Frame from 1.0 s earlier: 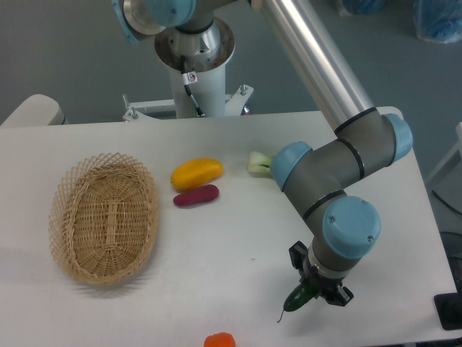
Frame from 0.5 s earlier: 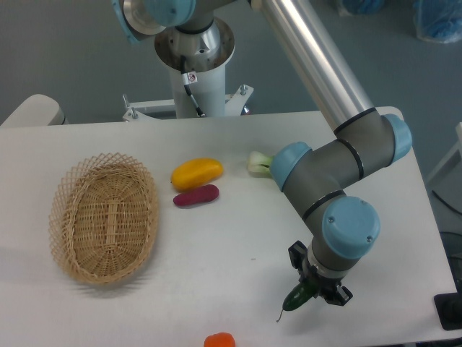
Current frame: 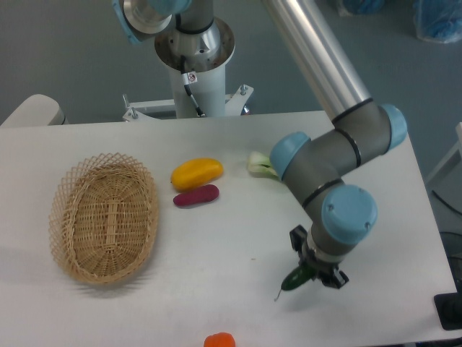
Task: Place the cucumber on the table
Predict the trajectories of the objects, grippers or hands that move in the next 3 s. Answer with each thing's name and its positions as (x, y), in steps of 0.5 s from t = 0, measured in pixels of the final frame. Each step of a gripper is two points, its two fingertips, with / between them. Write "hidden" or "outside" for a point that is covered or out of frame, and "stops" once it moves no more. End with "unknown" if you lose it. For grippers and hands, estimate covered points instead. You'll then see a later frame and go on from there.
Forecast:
dark green cucumber: (308, 273) (307, 231) (299, 225) (291, 219) (287, 216) stops
gripper: (310, 272)/(308, 270) (312, 227)/(310, 224) (296, 218)/(286, 204) (315, 231)/(291, 201) (334, 265)/(307, 232) (340, 283)/(311, 248) (338, 298)/(309, 263)

